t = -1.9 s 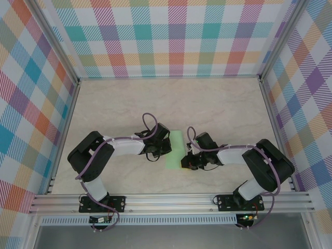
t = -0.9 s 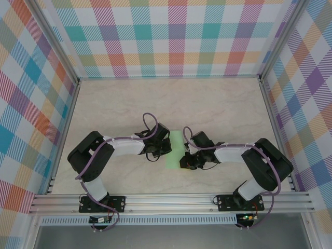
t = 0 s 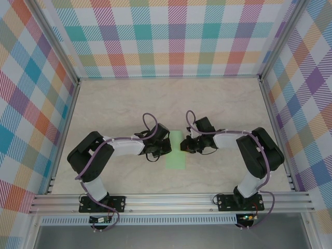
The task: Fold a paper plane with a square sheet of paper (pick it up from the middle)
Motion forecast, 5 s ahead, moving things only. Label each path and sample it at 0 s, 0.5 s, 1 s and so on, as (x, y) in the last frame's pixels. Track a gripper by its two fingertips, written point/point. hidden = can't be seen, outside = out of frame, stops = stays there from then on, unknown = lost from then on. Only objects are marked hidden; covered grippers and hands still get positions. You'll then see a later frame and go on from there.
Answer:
robot's right gripper: (180, 150)/(180, 150) (179, 146)/(180, 147) (179, 144)/(180, 145) (179, 143)/(180, 143) (180, 142)/(181, 142) (180, 135)/(180, 135) (180, 137)/(181, 137) (180, 130)/(180, 131) (180, 134)/(181, 134) stops

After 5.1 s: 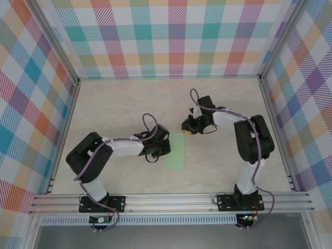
robot's left gripper: (168, 151)/(168, 151) (167, 151)/(167, 151) (167, 151)/(167, 151) (162, 152)/(165, 151) (156, 152)/(162, 148) (158, 152)/(164, 149) (159, 154)/(165, 150) (161, 154)/(167, 151) stops
robot's right gripper: (181, 130)/(182, 131) (180, 159)/(182, 159) (179, 167)/(180, 167) (182, 157)/(187, 158) (179, 154)/(185, 155) (177, 154)/(182, 156) (178, 155)/(183, 156) (178, 155)/(183, 156) (176, 152)/(181, 154) (177, 155)/(182, 157) (177, 155)/(182, 157)

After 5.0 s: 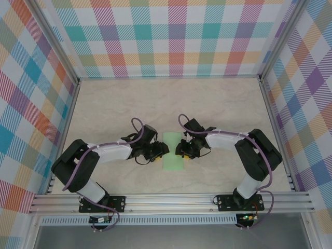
robot's left gripper: (162, 156)/(168, 153) (159, 161)/(166, 156) (161, 164)/(168, 160) (163, 165)/(169, 160) (165, 164)/(170, 161) (166, 160)/(170, 157) (166, 158)/(169, 154) (166, 153)/(167, 152) stops
robot's right gripper: (177, 155)/(182, 157) (177, 155)/(182, 157) (177, 155)/(182, 157) (177, 155)/(182, 157) (177, 155)/(182, 157) (177, 155)/(182, 157) (177, 155)/(182, 157) (178, 154)/(185, 156) (168, 163)/(178, 161) (165, 166)/(175, 161) (168, 162)/(172, 161)

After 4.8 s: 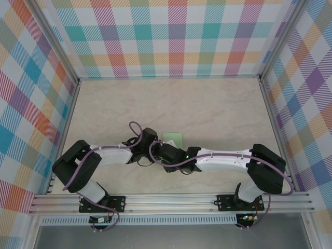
robot's left gripper: (167, 153)/(168, 152) (167, 153)/(168, 152) (156, 152)/(162, 147) (165, 161)/(168, 160) (165, 164)/(166, 164) (158, 163)/(159, 162) stops
robot's right gripper: (166, 164)/(173, 160) (171, 161)/(171, 161) (176, 158)/(176, 158) (179, 157)/(179, 157) (180, 157)/(180, 157) (174, 155)/(175, 155) stops

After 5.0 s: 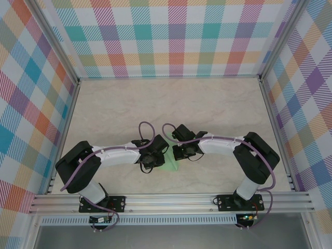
robot's left gripper: (158, 163)/(159, 162) (158, 163)/(159, 162) (158, 163)/(159, 162) (160, 151)/(160, 151) (169, 151)/(169, 151) (170, 153)/(170, 153) stops
robot's right gripper: (177, 155)/(177, 155) (177, 155)/(177, 155) (177, 156)/(177, 155) (177, 156)/(177, 155) (177, 156)/(177, 156) (177, 156)/(177, 155) (176, 156)/(178, 155) (175, 152)/(178, 152) (170, 161)/(171, 161) (170, 164)/(171, 164) (172, 166)/(173, 167)

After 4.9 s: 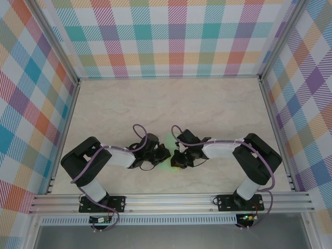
robot's left gripper: (170, 156)/(170, 156) (170, 156)/(170, 156) (170, 156)/(170, 156) (170, 156)/(170, 156) (170, 156)/(170, 156) (170, 156)/(170, 156) (171, 156)/(171, 156) (171, 156)/(171, 156) (170, 156)/(170, 156) (167, 154)/(167, 154) (164, 151)/(164, 151)
robot's right gripper: (172, 166)/(172, 167) (172, 167)/(173, 167) (174, 169)/(175, 169) (174, 168)/(175, 168) (170, 166)/(171, 167) (173, 171)/(174, 171) (176, 173)/(178, 173) (170, 165)/(171, 165) (172, 168)/(173, 168) stops

